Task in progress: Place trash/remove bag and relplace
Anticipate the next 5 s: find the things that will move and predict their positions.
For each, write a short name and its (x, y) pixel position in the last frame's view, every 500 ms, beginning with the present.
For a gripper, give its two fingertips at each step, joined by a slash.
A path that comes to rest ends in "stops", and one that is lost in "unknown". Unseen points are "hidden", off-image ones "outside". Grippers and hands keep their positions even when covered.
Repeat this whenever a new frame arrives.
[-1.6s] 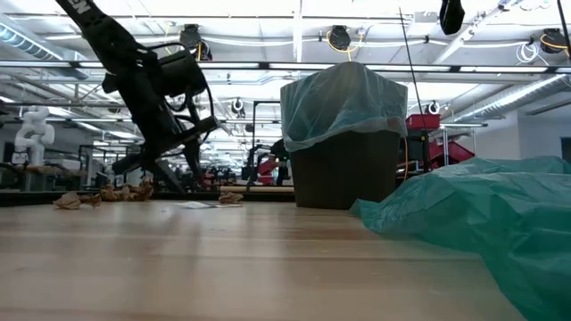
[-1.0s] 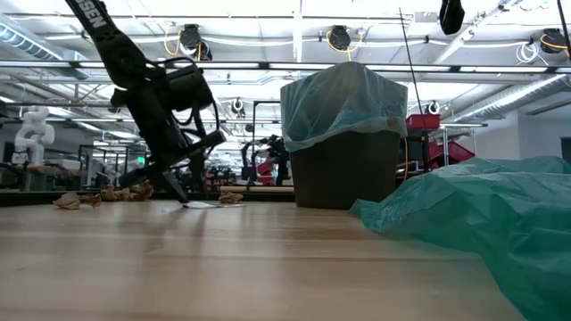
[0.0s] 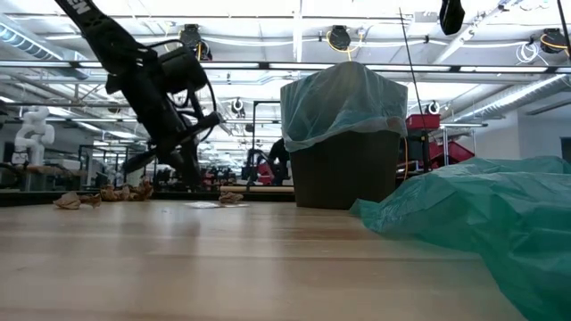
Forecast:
crumpled brown paper: (230, 198) (230, 198) (230, 198) (230, 198) (230, 198) (230, 198) (230, 198) (230, 198) (230, 198) (230, 193) (228, 181)
left gripper: (194, 190)/(199, 188) (194, 195)/(204, 192) (194, 200)/(209, 196) (195, 202)/(211, 199) (197, 202)/(206, 200) (200, 193)/(204, 191) (201, 182)/(205, 180) (223, 152)/(228, 150) (219, 177)/(229, 175) (220, 189)/(231, 187) (228, 182)/(233, 180)

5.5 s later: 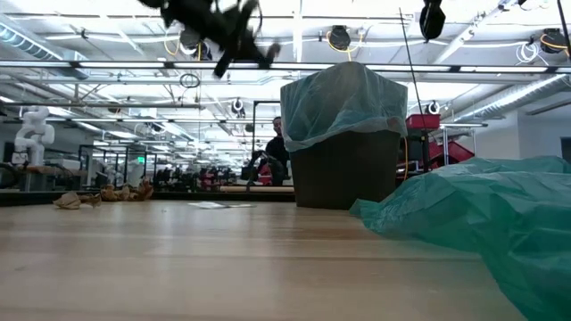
crumpled brown paper: (274, 50) (317, 28) hidden hidden hidden hidden hidden hidden hidden hidden hidden
left gripper: (267, 66)/(270, 62) (309, 45)/(312, 40) (247, 65)/(252, 62) (186, 85)/(193, 85) (163, 133)/(171, 134) (146, 166)/(155, 167) (141, 172)/(151, 173) (140, 172)/(153, 176) (138, 174)/(155, 178) (150, 171)/(168, 174) (194, 168)/(213, 167)

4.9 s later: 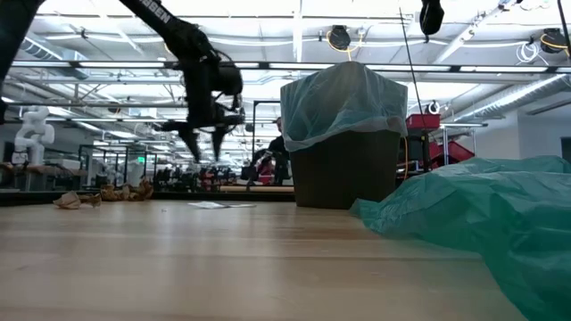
crumpled brown paper: (140, 192) (140, 192) (140, 192) (140, 192) (140, 192) (140, 192) (139, 191) (161, 176) (248, 82) (314, 2) hidden
left gripper: (198, 162)/(217, 161) (179, 190)/(200, 191) (166, 183)/(186, 186) (157, 179)/(175, 185) (148, 175)/(165, 184) (139, 171)/(154, 183) (140, 181)/(145, 183) (161, 162)/(166, 163) (235, 65)/(238, 64) (306, 0)/(310, 0) (318, 20)/(322, 16)

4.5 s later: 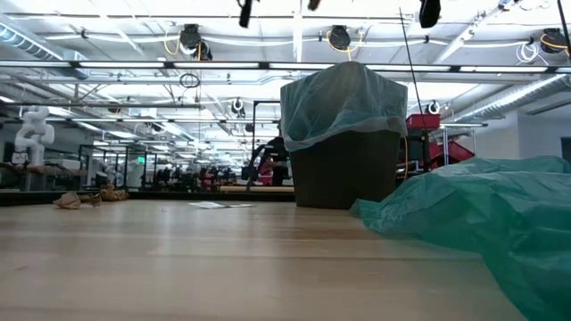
left gripper: (306, 0)/(310, 0) (318, 20)/(322, 16) (330, 41)/(334, 32) (330, 55)/(334, 47) (304, 65)/(307, 62) (213, 85)/(217, 85) (178, 129)/(182, 130) (144, 154)/(148, 155) (154, 164)/(158, 164) (175, 156)/(179, 156) (180, 118)/(184, 118)

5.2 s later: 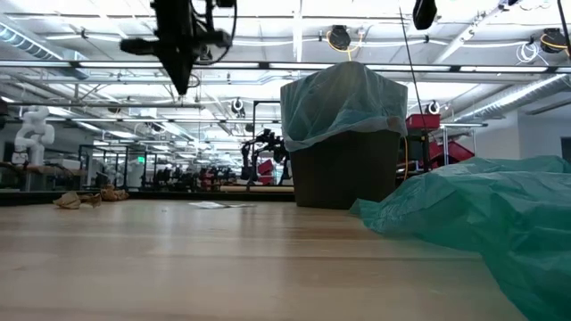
crumpled brown paper: (77, 201) (77, 201) (77, 201) (87, 201) (148, 176) (256, 81) (301, 33) hidden hidden hidden hidden
left gripper: (180, 95)/(185, 95) (124, 128)/(132, 130) (82, 167)/(96, 172) (71, 199)/(90, 207) (142, 180)/(147, 179) (250, 81)/(253, 79) (302, 45)/(307, 41) (334, 77)/(342, 70) (305, 77)/(319, 61) (193, 120)/(206, 124) (138, 151)/(150, 157)

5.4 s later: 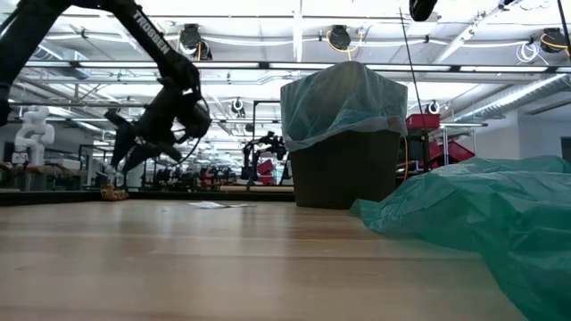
crumpled brown paper: (113, 194) (113, 194) (113, 194) (113, 194) (113, 194) (116, 194) (144, 159) (244, 52) hidden hidden hidden
left gripper: (112, 169)/(123, 174) (107, 176)/(119, 182) (103, 184)/(114, 189) (102, 186)/(113, 191) (99, 193)/(107, 197) (99, 192)/(105, 195) (132, 153)/(136, 154) (236, 48)/(240, 48) (317, 35)/(321, 34) (343, 54)/(350, 43) outside

